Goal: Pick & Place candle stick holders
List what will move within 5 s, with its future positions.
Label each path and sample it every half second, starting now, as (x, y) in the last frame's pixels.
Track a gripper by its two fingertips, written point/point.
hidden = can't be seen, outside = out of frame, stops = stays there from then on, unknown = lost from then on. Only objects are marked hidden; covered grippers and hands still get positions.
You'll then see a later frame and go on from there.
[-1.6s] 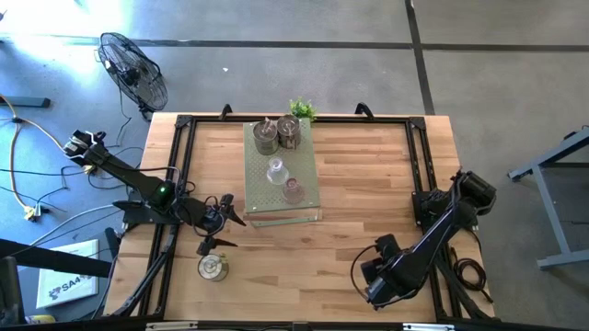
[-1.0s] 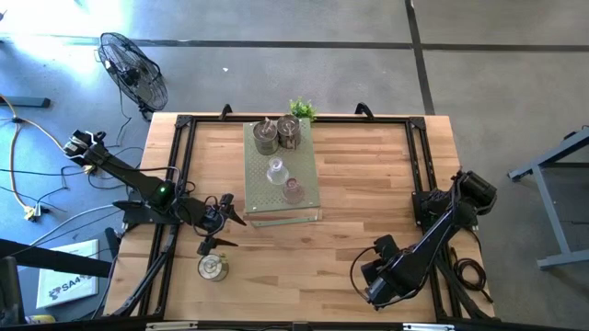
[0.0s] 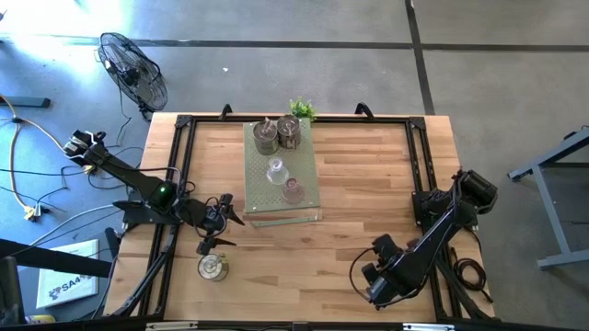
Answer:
pink glass candlestick holder: (293, 190) (293, 190) (293, 190) (293, 190) (293, 190) (292, 190) (287, 189) (279, 188) stops
robot's right gripper: (388, 259)/(389, 259) (382, 256)/(383, 255) (374, 246)/(375, 245) (350, 225)/(351, 224) (332, 203)/(333, 202) (329, 188)/(330, 187) (319, 188)/(320, 187) (312, 189)/(313, 188) (309, 183)/(310, 182) (307, 183)/(308, 182) (300, 180)/(302, 179)

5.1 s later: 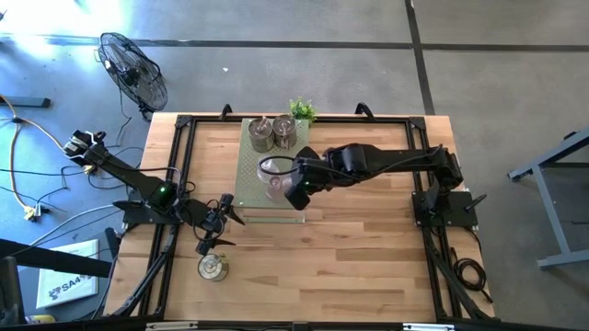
pink glass candlestick holder: (291, 184) (288, 184) (284, 185) (282, 185) stops
pink glass candlestick holder: (276, 188) (271, 188) (267, 188) (261, 188) (254, 188) stops
robot's left gripper: (245, 225)/(236, 244) (245, 225)/(236, 244) (244, 227)/(235, 246) (244, 229)/(234, 247) (244, 229)/(234, 247) (243, 228)/(233, 247) (235, 247)/(220, 263) (218, 257)/(200, 271) (223, 251)/(209, 266) (232, 239)/(221, 257) (235, 233)/(225, 251)
robot's right gripper: (300, 180)/(301, 179) (294, 182)/(295, 181) (292, 186)/(295, 183) (287, 188)/(291, 184) (282, 183)/(286, 179) (279, 199)/(283, 194) (294, 253)/(296, 245) (306, 272)/(308, 265) (306, 276)/(308, 269) stops

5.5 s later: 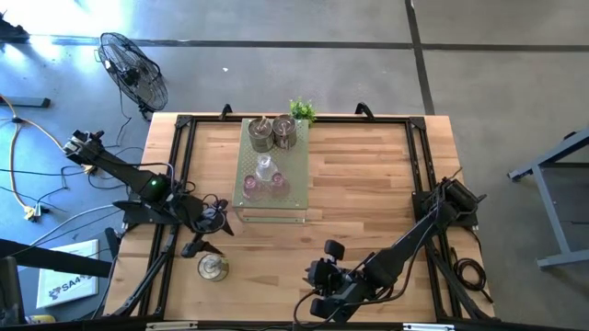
robot's left gripper: (234, 236)/(223, 254) (232, 239)/(223, 257) (231, 238)/(222, 256) (230, 228)/(228, 248) (229, 232)/(227, 252) (229, 231)/(228, 249) (229, 230)/(229, 249) (231, 226)/(233, 244) (232, 231)/(230, 250) (232, 231)/(228, 252) (219, 250)/(208, 268)

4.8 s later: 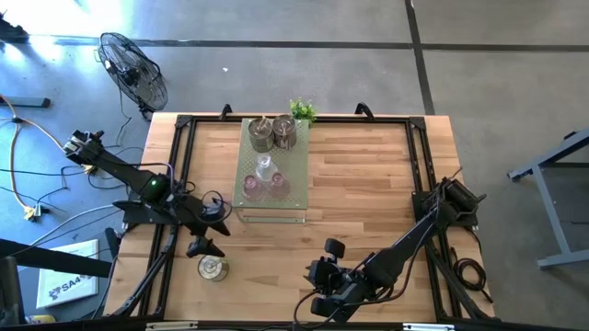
robot's left gripper: (230, 236)/(224, 256) (214, 254)/(202, 271) (223, 242)/(214, 264) (207, 232)/(202, 259) (208, 245)/(200, 270) (205, 255)/(196, 281) (204, 261)/(194, 287) (206, 271)/(193, 296) (207, 266)/(195, 291) stops

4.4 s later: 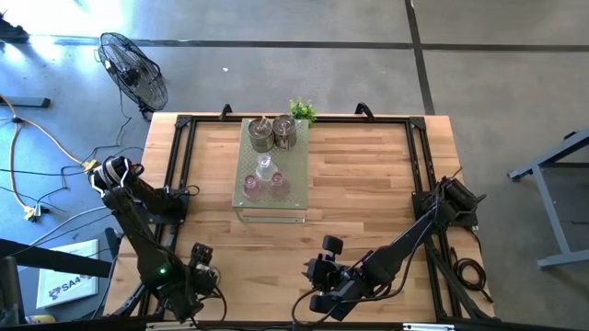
metal can with pale label: (206, 275) (206, 275) (207, 275) (209, 275) (212, 276) (212, 278) (213, 279) (214, 277) (216, 274) (218, 270) (218, 261)
robot's left gripper: (208, 266)/(196, 291) (208, 263)/(197, 289) (210, 264)/(199, 289) (216, 262)/(206, 287) (216, 262)/(206, 287) (217, 266)/(207, 291) (218, 269)/(209, 294) (219, 268)/(209, 293) (219, 265)/(212, 290) (218, 261)/(213, 285) (217, 243)/(211, 270)

